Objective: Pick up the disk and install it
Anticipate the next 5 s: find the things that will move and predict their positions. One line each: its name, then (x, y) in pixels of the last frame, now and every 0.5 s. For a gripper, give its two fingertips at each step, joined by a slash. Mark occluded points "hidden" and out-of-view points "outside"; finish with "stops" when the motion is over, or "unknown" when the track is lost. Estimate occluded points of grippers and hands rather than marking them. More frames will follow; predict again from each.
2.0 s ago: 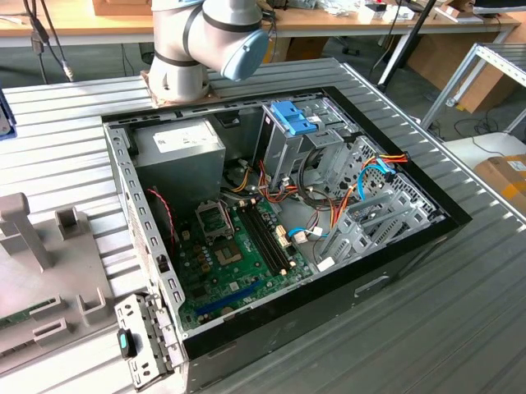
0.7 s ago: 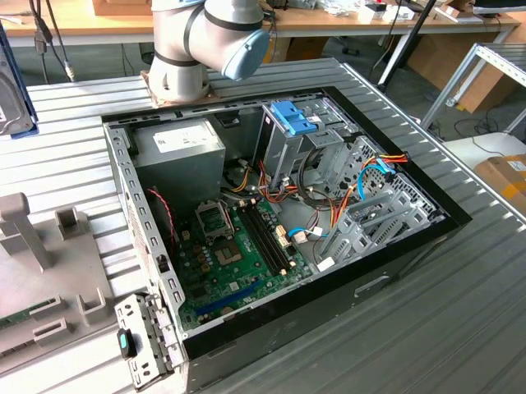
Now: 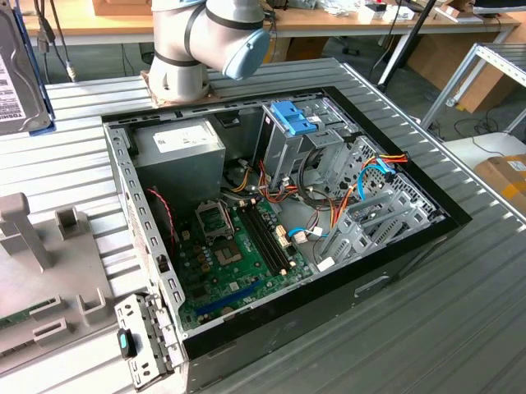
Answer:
hard disk in blue caddy: (16, 76) (25, 70) (42, 65) (73, 62) (88, 61) (99, 61) (113, 60) (129, 59) (147, 57) (164, 56) (183, 54)
gripper: outside outside outside (25, 16)/(30, 29) (56, 15)/(62, 28) (61, 15)/(67, 27) (82, 14)/(90, 26) (104, 13)/(112, 25) (123, 12)/(132, 24) (139, 12)/(148, 24) (156, 11)/(166, 23)

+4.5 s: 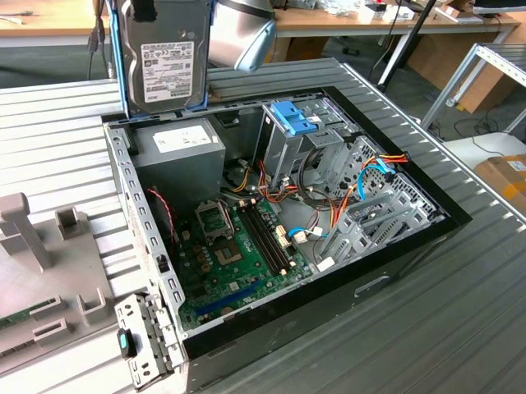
hard disk in blue caddy: (164, 56) (183, 54) (201, 53) (217, 52) (222, 51) (228, 51) (234, 50) (238, 50) stops
gripper: (139, 12)/(148, 24) (156, 11)/(166, 23) (182, 11)/(192, 22) (199, 10)/(209, 21) (215, 10)/(226, 20) (218, 10)/(229, 20) stops

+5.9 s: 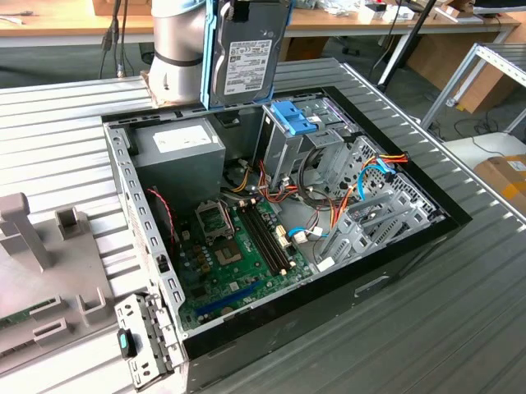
hard disk in blue caddy: (245, 51) (246, 52) (246, 53) (247, 54) (248, 55) (248, 55) (249, 56) (249, 57) (250, 57) (251, 59) (256, 64)
gripper: (227, 12)/(238, 22) (228, 12)/(239, 23) (228, 13)/(239, 23) (229, 14)/(240, 24) (230, 15)/(241, 25) (231, 15)/(242, 26) (232, 16)/(243, 27) (232, 17)/(244, 28) stops

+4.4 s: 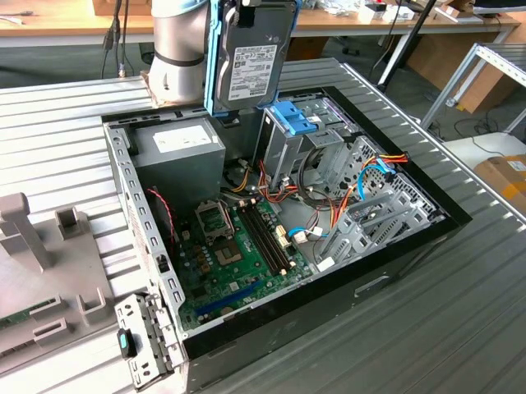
hard disk in blue caddy: (250, 57) (255, 63) (259, 69) (264, 75) (269, 80) (274, 85) (279, 90) (282, 94) (284, 96) stops
gripper: (232, 17)/(244, 28) (234, 19)/(245, 29) (238, 23)/(250, 34) (246, 31)/(259, 43) (254, 40)/(267, 52) (259, 45)/(273, 58) (265, 51)/(279, 64) (268, 55)/(282, 68) stops

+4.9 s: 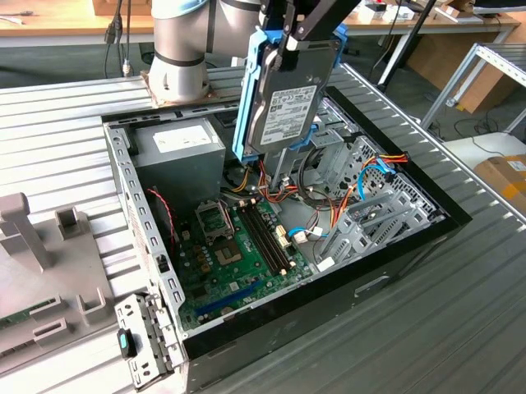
hard disk in blue caddy: (286, 98) (287, 98) (288, 99) (289, 102) (291, 104) (295, 107) (299, 110) (303, 113) (307, 116) (315, 117) (326, 116)
gripper: (271, 57)/(285, 71) (271, 58)/(286, 72) (271, 58)/(286, 72) (273, 59)/(287, 74) (275, 62)/(290, 77) (282, 69)/(297, 84) (285, 73)/(301, 88) (288, 76)/(304, 92) (293, 77)/(309, 92) (304, 76)/(320, 91) (317, 75)/(333, 89)

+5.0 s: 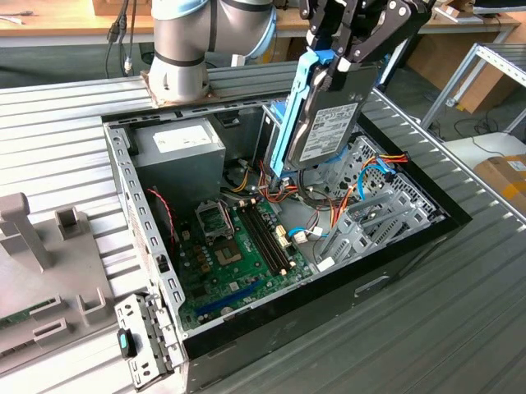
hard disk in blue caddy: (326, 116) (330, 115) (337, 113) (344, 112) (350, 110) (353, 109) (353, 109) (356, 109) (359, 109) stops
gripper: (317, 75)/(333, 89) (320, 75)/(336, 89) (327, 73)/(344, 87) (336, 71)/(352, 85) (344, 70)/(360, 83) (344, 70)/(360, 83) (344, 70)/(360, 83) (345, 70)/(361, 83) (350, 69)/(366, 82) stops

